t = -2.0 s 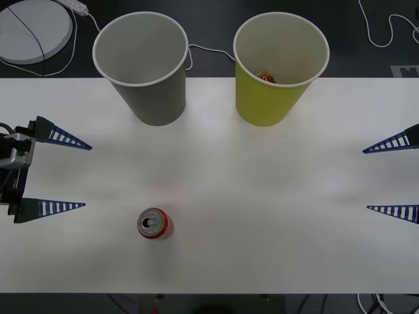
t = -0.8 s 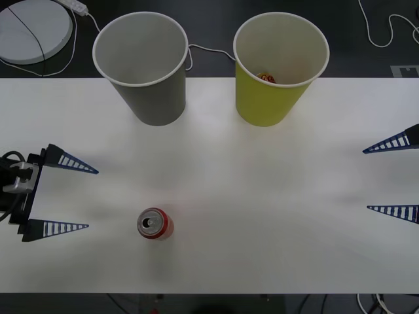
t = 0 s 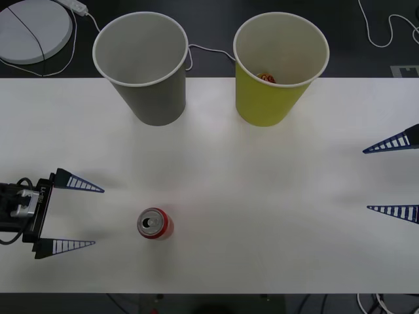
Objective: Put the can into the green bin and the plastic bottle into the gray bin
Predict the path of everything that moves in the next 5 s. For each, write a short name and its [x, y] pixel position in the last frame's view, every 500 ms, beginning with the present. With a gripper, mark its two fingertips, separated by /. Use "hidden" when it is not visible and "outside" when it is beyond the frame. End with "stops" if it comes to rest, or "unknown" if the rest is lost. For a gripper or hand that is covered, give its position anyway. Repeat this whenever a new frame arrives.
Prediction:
red soda can: [155, 224] [155, 224] [155, 224] [155, 224] [155, 224] [158, 222] [160, 218] [148, 206] [131, 189] [120, 173] [109, 157]
robot's left gripper: [94, 241]/[103, 194] [112, 247]/[118, 200] [129, 251]/[134, 204] [146, 250]/[149, 204] [163, 248]/[164, 204] [175, 244]/[174, 203] [174, 227]/[174, 216] [164, 216]/[164, 206] [142, 201]/[142, 191] [121, 181]/[120, 171] [116, 172]/[115, 162]

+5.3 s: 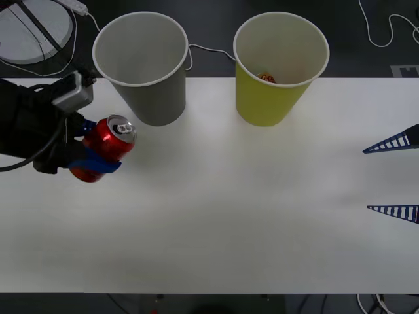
red soda can: [103, 148] [141, 111] [179, 74] [228, 37] [281, 12] [290, 12] [291, 30] [271, 78] [263, 85] stops
robot's left gripper: [120, 160]/[119, 149] [137, 133]/[135, 123] [172, 96]/[168, 86] [237, 51]/[231, 43] [291, 21]/[282, 14] [303, 20]/[294, 13] [321, 22]/[294, 2] [315, 15]/outside [250, 33]/[225, 4] [187, 66]/[172, 31] [135, 103]/[126, 63]

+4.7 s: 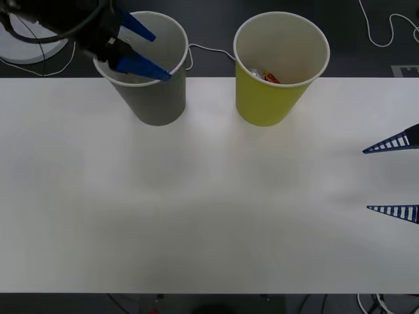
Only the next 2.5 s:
robot's left gripper: [168, 76]/[154, 41] [124, 120]/[117, 77] [102, 159]/[102, 110] [90, 183]/[96, 132] [87, 195]/[93, 143] [81, 192]/[86, 141]

